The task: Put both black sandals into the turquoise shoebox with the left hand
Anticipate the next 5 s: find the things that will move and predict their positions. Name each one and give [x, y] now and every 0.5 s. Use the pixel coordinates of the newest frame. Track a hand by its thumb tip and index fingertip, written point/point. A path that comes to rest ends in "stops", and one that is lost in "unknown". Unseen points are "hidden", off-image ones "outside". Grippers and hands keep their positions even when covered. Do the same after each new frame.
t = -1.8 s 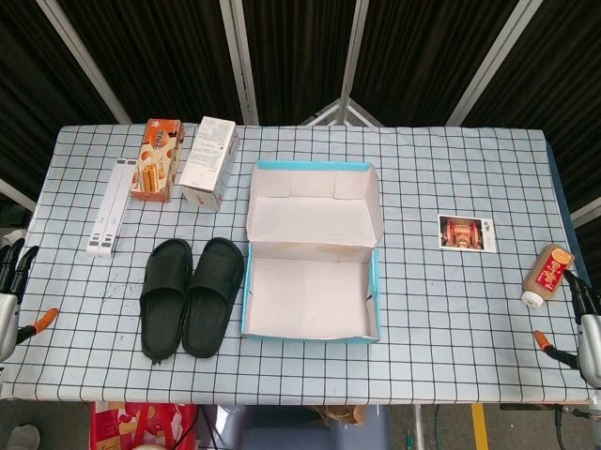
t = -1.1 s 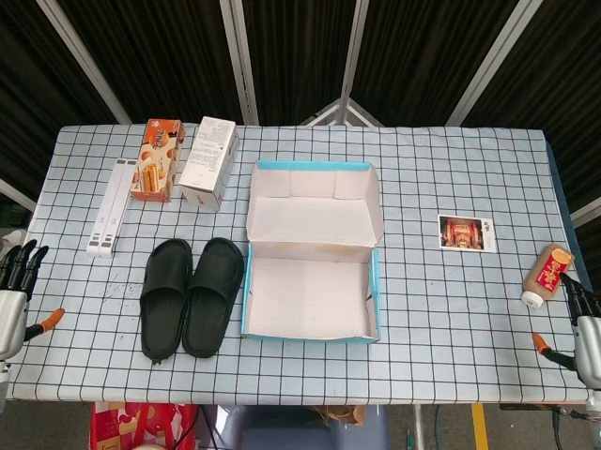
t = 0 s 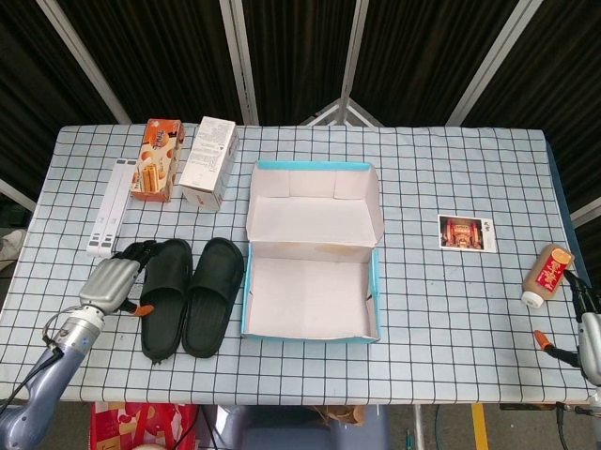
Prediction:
black sandal: [165, 299] [165, 299] [164, 298] [164, 297] [164, 301] [158, 299] [141, 287] [174, 229] [288, 255] [315, 269] [312, 266]
left robot hand: [152, 307]/[163, 246] [148, 301]/[162, 241] [152, 295]/[164, 238] [167, 295]/[177, 244] [166, 293]/[176, 249] [156, 287]/[168, 246] [137, 279]/[152, 231] [176, 245]/[217, 203] [288, 278]/[339, 258] [314, 289]/[363, 279] [313, 284]/[359, 278]
right robot hand: [535, 331]/[565, 271] [536, 331]/[565, 271] [533, 330]/[562, 271] [533, 330]/[561, 271] [533, 330]/[561, 271] [532, 331]/[560, 271] [530, 332]/[557, 272] [536, 333]/[567, 272] [541, 334]/[574, 273] [546, 333]/[581, 273] [549, 333]/[584, 274]

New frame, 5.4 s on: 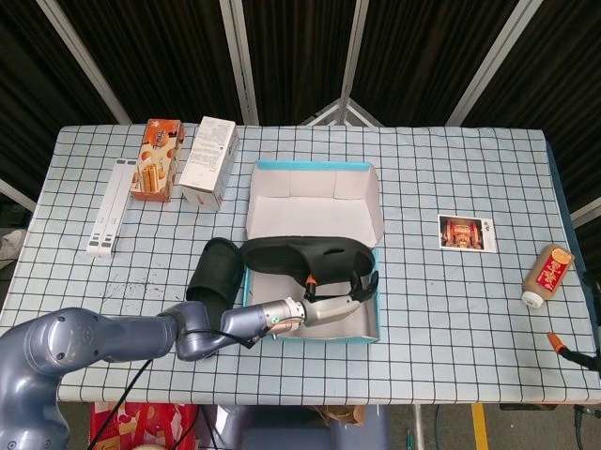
black sandal: [308, 259] [311, 259] [309, 256] [308, 259] [308, 264] [307, 267] [307, 267] [303, 258] [304, 255] [307, 255] [310, 272]
turquoise shoebox: [313, 251] [316, 250] [317, 251] [316, 251] [314, 250] [312, 249] [310, 247] [303, 243] stops
left robot hand: [311, 276]/[354, 272] [314, 277]/[357, 274] [313, 273]/[355, 271] [311, 275]/[351, 273] [309, 279]/[347, 277] [308, 279]/[342, 275] [309, 278]/[344, 271] [306, 271]/[344, 260] [308, 263]/[355, 260] [313, 263]/[365, 262] [314, 266]/[365, 252]

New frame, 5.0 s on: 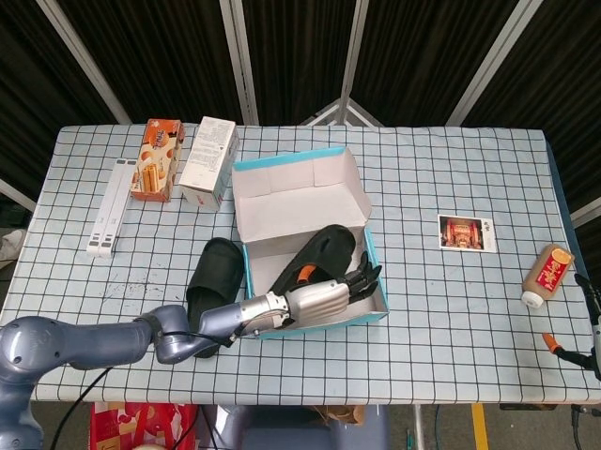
black sandal: [310, 272] [294, 256] [306, 256] [308, 260] stops
left robot hand: [314, 266]/[365, 252] [301, 254]/[352, 244] [320, 249]/[369, 244] [331, 247]/[377, 242] [323, 254]/[366, 242] [302, 265]/[336, 242] [266, 263]/[284, 236] [219, 276]/[242, 240] [199, 286]/[227, 246] stops

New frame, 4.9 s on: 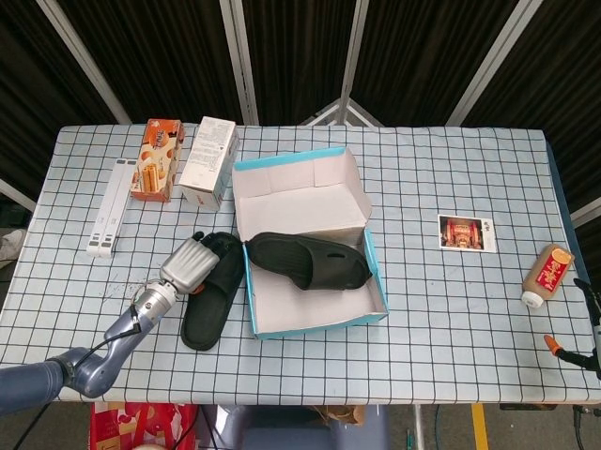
black sandal: [212, 292] [212, 292] [211, 292] [197, 285] [166, 279] [269, 248] [326, 279] [328, 287] [319, 288] [313, 292] [309, 293]
left robot hand: [203, 286]/[231, 245] [205, 283]/[231, 243] [202, 283]/[228, 246] [193, 279]/[220, 239] [169, 272]/[200, 234] [277, 257]/[317, 236] [321, 291]/[378, 284] [326, 297]/[382, 302] [317, 297]/[373, 305] [311, 302]/[364, 307] [308, 308]/[361, 307]
right robot hand: [546, 336]/[575, 279] [545, 337]/[574, 280] [545, 337]/[574, 280] [544, 337]/[573, 280] [543, 337]/[572, 279] [550, 337]/[582, 282] [550, 337]/[582, 282] [552, 337]/[585, 283] [553, 337]/[586, 283] [555, 337]/[590, 284] [556, 337]/[591, 284]

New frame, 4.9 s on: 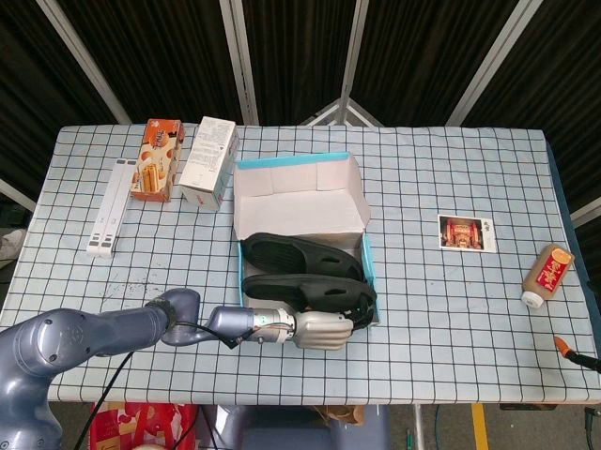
left robot hand: [309, 308]/[362, 307] [302, 306]/[357, 304] [312, 300]/[369, 303] [310, 301]/[374, 304] [299, 301]/[361, 301] [289, 298]/[324, 259] [295, 307]/[319, 243] [301, 323]/[315, 260] [304, 331]/[317, 270] [303, 337]/[317, 279] [303, 340]/[321, 280]
right robot hand: [556, 337]/[592, 284] [554, 337]/[589, 284] [552, 338]/[584, 284] [550, 337]/[579, 284] [549, 337]/[578, 284] [550, 338]/[578, 285] [550, 339]/[577, 286] stops

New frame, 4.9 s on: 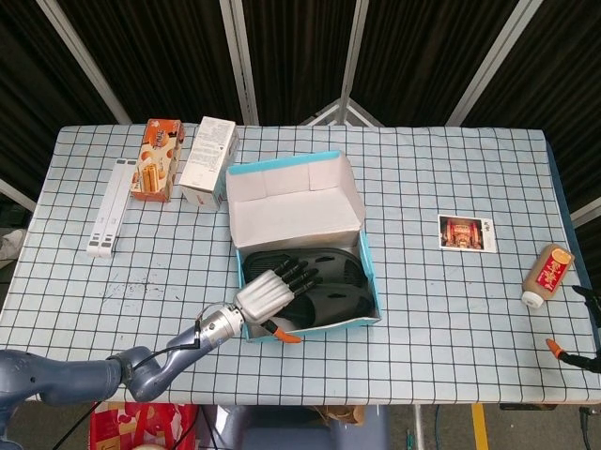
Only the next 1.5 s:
left robot hand: [300, 340]/[321, 279] [311, 339]/[320, 280] [219, 297]/[255, 244] [95, 294]/[98, 234]

